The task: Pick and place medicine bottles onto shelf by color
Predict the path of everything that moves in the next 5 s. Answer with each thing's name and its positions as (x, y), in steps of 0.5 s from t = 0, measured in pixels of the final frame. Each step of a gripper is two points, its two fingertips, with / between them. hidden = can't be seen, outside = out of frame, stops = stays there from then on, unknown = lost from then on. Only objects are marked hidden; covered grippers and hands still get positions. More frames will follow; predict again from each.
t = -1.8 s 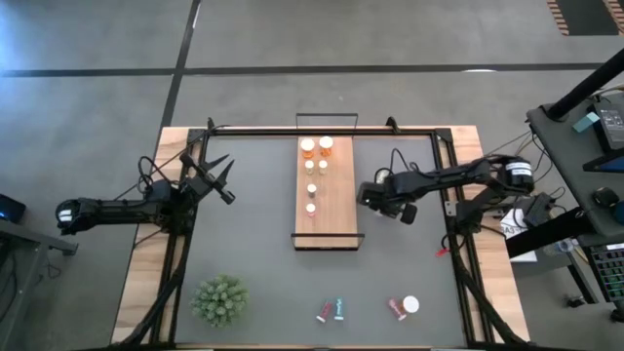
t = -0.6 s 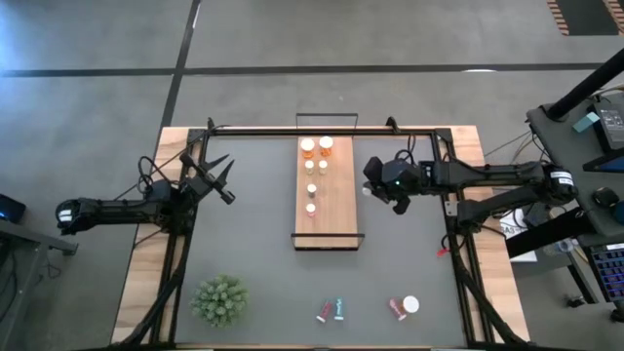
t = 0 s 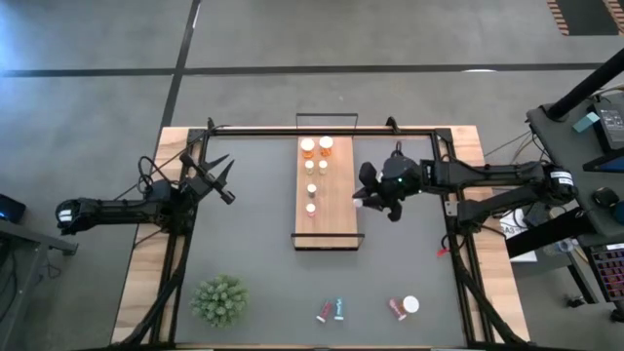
small pink bottle with white cap: (360, 203) (356, 217) (349, 215) (342, 210) (340, 208) (338, 208) (334, 211) stops
right gripper: (352, 197)/(357, 206) (350, 213)/(356, 220) (343, 211)/(349, 218) (337, 206)/(342, 214) (335, 204)/(339, 213) (335, 204)/(338, 213) (331, 207)/(334, 216) stops

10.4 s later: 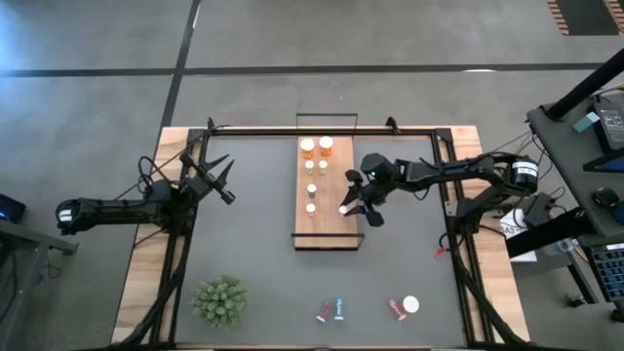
small pink bottle with white cap: (342, 212) (340, 210) (330, 212) stops
right gripper: (339, 207)/(343, 215) (336, 205)/(340, 214) (326, 207)/(330, 216) (325, 208)/(328, 216) (325, 207)/(328, 216) (326, 206)/(330, 216) (328, 204)/(334, 217) (347, 204)/(352, 217) (374, 217)/(381, 229) (385, 237)/(394, 248) (393, 258)/(404, 269)

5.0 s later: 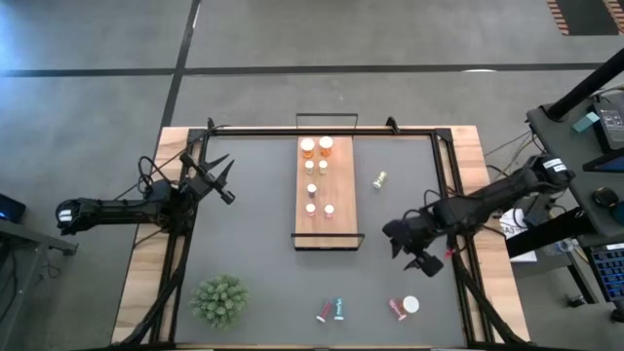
large orange bottle with white cap: (408, 305) (408, 305) (408, 305) (408, 305) (407, 305) (405, 300) (402, 288) (393, 244) (378, 195) (365, 172) (358, 158)
right gripper: (393, 258)/(404, 269) (397, 275)/(413, 289) (397, 288)/(417, 303) (395, 297)/(416, 310) (397, 300)/(413, 311) (397, 296)/(410, 305) (394, 285)/(408, 294) (386, 239)/(396, 251) (372, 188)/(377, 203) (361, 165)/(364, 181) (355, 151)/(357, 166)

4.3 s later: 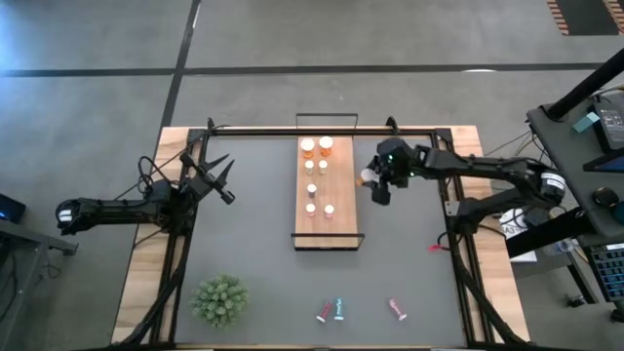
large orange bottle with white cap: (368, 177) (361, 164) (354, 150) (351, 146) (348, 146) (346, 147) stops
right gripper: (364, 171)/(367, 186) (358, 156)/(360, 172) (352, 142)/(353, 158) (349, 139)/(350, 154) (347, 138)/(347, 154) (345, 139)/(345, 155) (345, 140)/(345, 156) (345, 138)/(345, 159) (353, 136)/(354, 159) (361, 134)/(363, 160) (365, 142)/(371, 166)

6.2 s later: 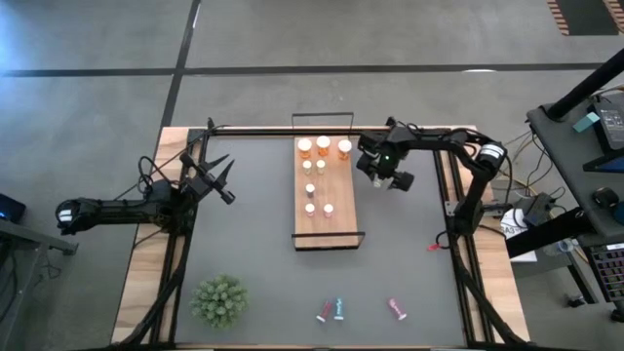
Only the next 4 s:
small yellow bottle with white cap: (380, 179) (380, 179) (380, 179) (378, 179) (374, 181) (358, 185) (349, 182) stops
right gripper: (371, 177)/(387, 189) (371, 178)/(383, 188) (373, 179)/(380, 186) (371, 179)/(379, 186) (366, 183)/(373, 189) (351, 185)/(357, 192) (343, 179)/(349, 187) (345, 173)/(347, 182) (345, 174)/(346, 183)

